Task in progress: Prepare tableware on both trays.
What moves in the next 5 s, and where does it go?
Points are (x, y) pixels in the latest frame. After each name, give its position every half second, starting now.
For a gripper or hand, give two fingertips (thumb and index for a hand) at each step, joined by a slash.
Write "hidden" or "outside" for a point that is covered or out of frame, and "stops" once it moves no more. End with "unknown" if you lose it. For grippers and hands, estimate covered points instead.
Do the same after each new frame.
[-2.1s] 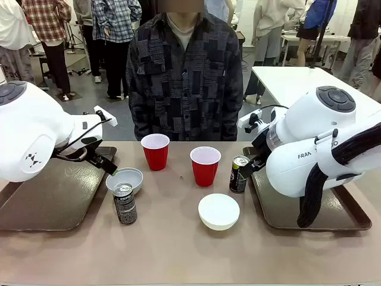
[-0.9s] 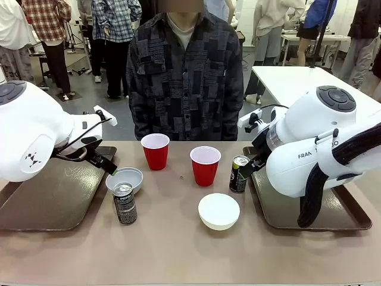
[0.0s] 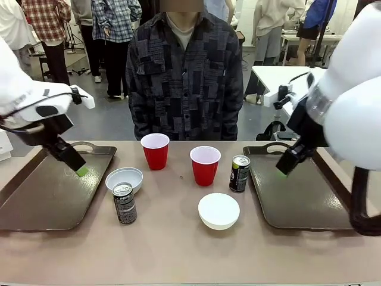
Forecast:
red plastic cup: (155, 151) (155, 151) (155, 151) (155, 151) (155, 151) (155, 151) (155, 151) (155, 151) (164, 126) (175, 94) (180, 75)
hand on the left: outside outside outside outside outside outside (145, 117)/(144, 126) (158, 141)/(146, 156) (163, 124)/(164, 137) (165, 95)/(185, 104) (164, 79)/(195, 86)
robot's left gripper: (86, 173)/(66, 158) (80, 173)/(60, 157) (55, 148)/(49, 153) outside outside stops
robot's right gripper: (302, 154)/(278, 172) (312, 156)/(287, 175) (334, 157)/(317, 150) outside outside outside outside outside outside outside (335, 175)/(301, 164)

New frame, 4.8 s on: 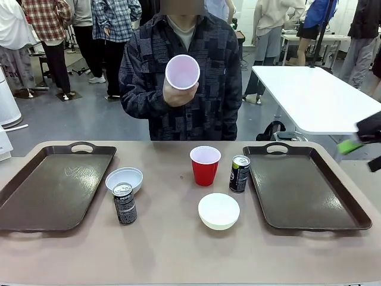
red plastic cup: (182, 74) (176, 75) (112, 114) (48, 154) (48, 157) stops
white bowl: (219, 212) (219, 212) (219, 212) (219, 212) (219, 212) (219, 212) (219, 210) (221, 202) (226, 188) (260, 175) (301, 166)
hand on the left: (167, 77)/(198, 84) (161, 81)/(190, 89) (113, 117)/(113, 125) (64, 154)/(35, 160) (70, 136)/(57, 138) outside outside outside outside outside outside
hand on the right: outside outside outside outside outside outside outside outside (208, 132)/(210, 139) (231, 139)/(243, 147) (231, 164)/(246, 170)
robot's right gripper: (367, 168)/(338, 151) (296, 192)/(258, 188) (287, 193)/(250, 191) (268, 200)/(234, 199) (248, 209)/(218, 206) (237, 210)/(233, 209) (238, 209)/(230, 209) (239, 208)/(237, 208) (242, 193)/(241, 193) (280, 171)/(278, 171) (322, 163)/(320, 163)

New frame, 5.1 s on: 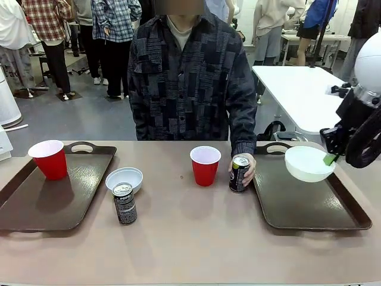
black Pepsi can: (239, 174) (249, 150) (282, 152) (299, 163) stops
white bowl: (310, 164) (312, 163) (320, 177) (330, 182) (317, 184) (291, 183) (291, 194) stops
hand on the left: outside outside outside outside outside outside outside outside outside (146, 140)/(140, 147) (140, 139)/(131, 151)
hand on the right: (230, 170)/(245, 175) (239, 146)/(254, 150) (273, 149)/(291, 154) (289, 159)/(312, 161) (286, 152)/(315, 160) outside outside outside outside outside outside
robot's right gripper: (326, 163)/(325, 163) (330, 163)/(329, 162) (335, 177)/(334, 176) (350, 181)/(349, 181) (336, 179)/(334, 179) (308, 183)/(307, 182) (309, 195)/(305, 195) (333, 197)/(313, 197) (373, 193)/(336, 193) (374, 184)/(336, 183) (375, 184)/(337, 184)

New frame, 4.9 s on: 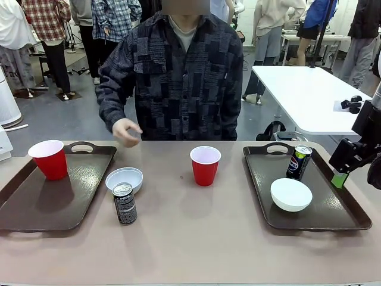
black Pepsi can: (124, 203) (124, 203) (124, 203) (128, 193) (155, 108) (172, 65) (179, 50) (180, 61) (139, 125) (82, 154) (81, 164)
hand on the left: (142, 132)/(138, 141) (131, 169)/(105, 192) (136, 192)/(115, 202) (140, 187)/(117, 197) (153, 97)/(162, 116) (164, 54)/(184, 68) (170, 41)/(193, 48) (171, 60)/(194, 61) (157, 115)/(143, 122) (93, 150)/(74, 154) (93, 163)/(71, 168)
robot's left gripper: outside outside (26, 131)/outside (65, 150)/(34, 150) (59, 166)/(29, 162) outside (3, 190)/outside (43, 183)/(16, 176) (90, 178)/(65, 171) (45, 197)/(22, 186) (28, 203)/(5, 192)
robot's right gripper: (375, 184)/(337, 184) (376, 185)/(340, 181) outside outside stops

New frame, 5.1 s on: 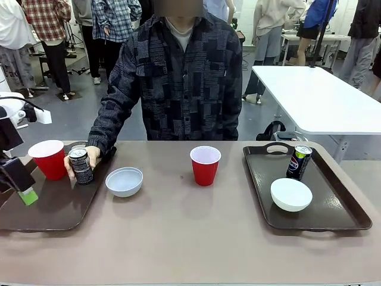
red plastic cup: (205, 166) (205, 166) (205, 166) (205, 166) (205, 166) (205, 166) (205, 166) (205, 166) (201, 154) (184, 99) (205, 95)
bluish-white bowl: (124, 182) (124, 182) (124, 182) (124, 182) (124, 182) (124, 182) (125, 182) (130, 181) (120, 168) (80, 167) (56, 170)
hand on the right: outside outside outside outside outside outside (212, 126)/(213, 132) (204, 156)/(217, 168) (195, 152)/(206, 169) (193, 99)/(178, 114) (212, 93)/(202, 108)
robot's left gripper: (31, 202)/(8, 191) (79, 190)/(53, 183) (119, 176)/(92, 172) (120, 175)/(94, 171) (123, 180)/(98, 176) (124, 180)/(107, 177) (118, 181)/(114, 181) (117, 180)/(117, 180) (108, 169)/(107, 169) (62, 162)/(61, 162) (32, 173)/(30, 173)

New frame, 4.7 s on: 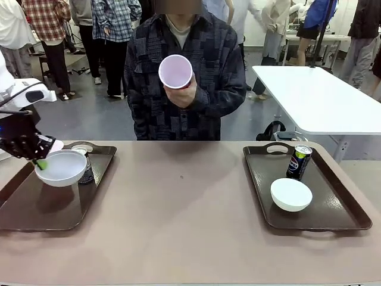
red plastic cup: (176, 73) (225, 109) (258, 136) (268, 151) (273, 160) stops
bluish-white bowl: (61, 168) (54, 172) (48, 179) (44, 191) (40, 200) (36, 204) (34, 205) stops
hand on the right: (193, 74)/(165, 87) (224, 106)/(227, 121) (247, 125)/(264, 140) (256, 126)/(265, 134) (261, 127)/(265, 130) outside outside outside outside outside outside
robot's left gripper: (45, 167)/(44, 167) (32, 171)/(30, 171) (31, 176)/(29, 176) (24, 195)/(22, 195) (25, 197)/(18, 196) (39, 196)/(8, 193) (37, 191)/(9, 188) (35, 179)/(1, 175) (36, 170)/(2, 167) (37, 173)/(3, 169) (41, 170)/(8, 171)

